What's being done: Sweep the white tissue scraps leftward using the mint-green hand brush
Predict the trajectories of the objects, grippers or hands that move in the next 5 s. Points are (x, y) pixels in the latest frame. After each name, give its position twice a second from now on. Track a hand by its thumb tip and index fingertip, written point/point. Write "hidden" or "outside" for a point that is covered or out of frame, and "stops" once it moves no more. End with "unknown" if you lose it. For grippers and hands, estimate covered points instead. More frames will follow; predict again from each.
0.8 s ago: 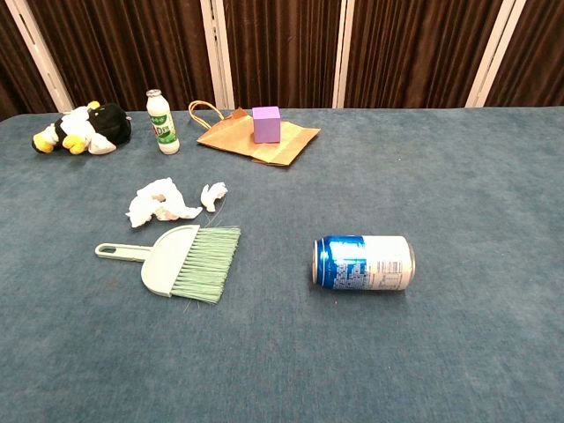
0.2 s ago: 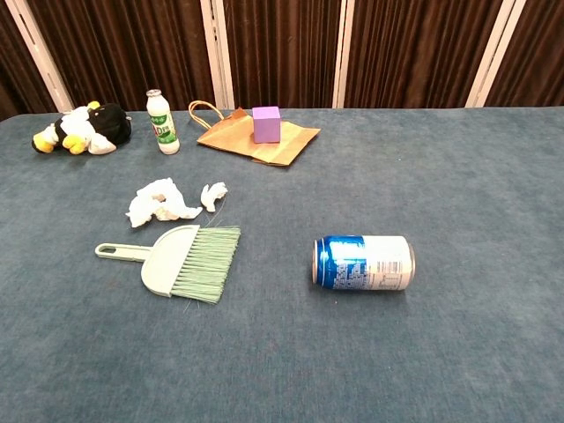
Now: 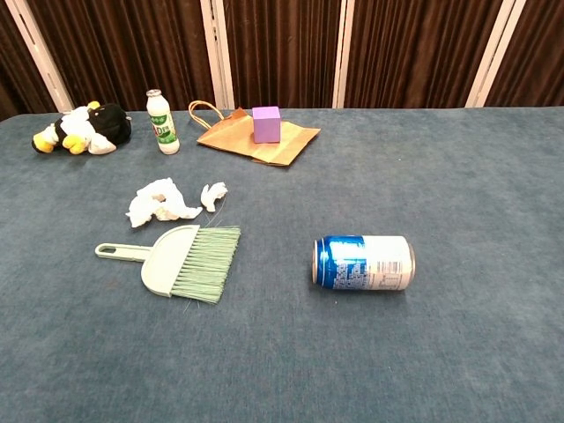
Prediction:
mint-green hand brush: (179, 261) (179, 261) (179, 261) (179, 261) (179, 262) (179, 228) (201, 185) (186, 189) (62, 167) (121, 180) (96, 185)
large crumpled white tissue: (156, 202) (156, 202) (156, 202) (156, 202) (156, 202) (156, 202) (156, 202) (154, 204) (99, 202) (101, 202) (92, 201)
small white tissue scrap: (212, 196) (212, 196) (212, 196) (212, 196) (212, 196) (212, 196) hidden hidden (158, 197) hidden (127, 182)
small white tissue scrap: (182, 209) (182, 209) (182, 209) (182, 209) (182, 209) hidden (182, 209) (178, 210) (124, 185) (132, 205) (122, 209)
robot hand with orange fingertips: outside (44, 241)/(64, 207) (76, 249)/(94, 220) (111, 258)/(125, 237) (121, 257)/(133, 239) (116, 204)/(129, 189) (143, 161)/(152, 146) (134, 168)/(140, 156) outside (86, 160)/(94, 147) outside

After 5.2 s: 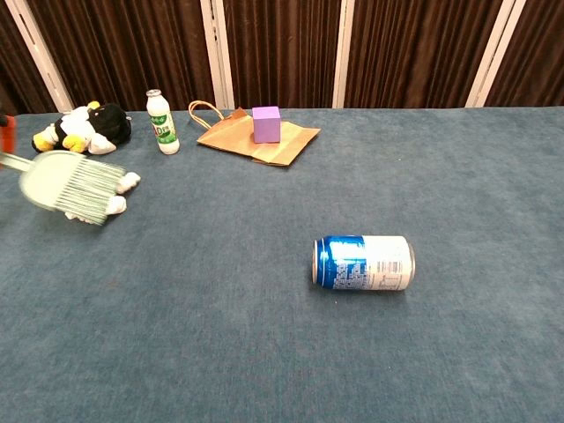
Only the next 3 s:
mint-green hand brush: (63, 184) (2, 132) (52, 163) (88, 192) (55, 159) (93, 214) (111, 266)
large crumpled white tissue: (86, 201) (21, 215) stops
small white tissue scrap: (127, 182) (123, 191) (123, 191) hidden (99, 182) stops
small white tissue scrap: (113, 205) (70, 213) (100, 203) hidden (49, 204) stops
robot hand with orange fingertips: outside outside outside (43, 187)/(50, 174) outside (59, 244)/(69, 223) outside

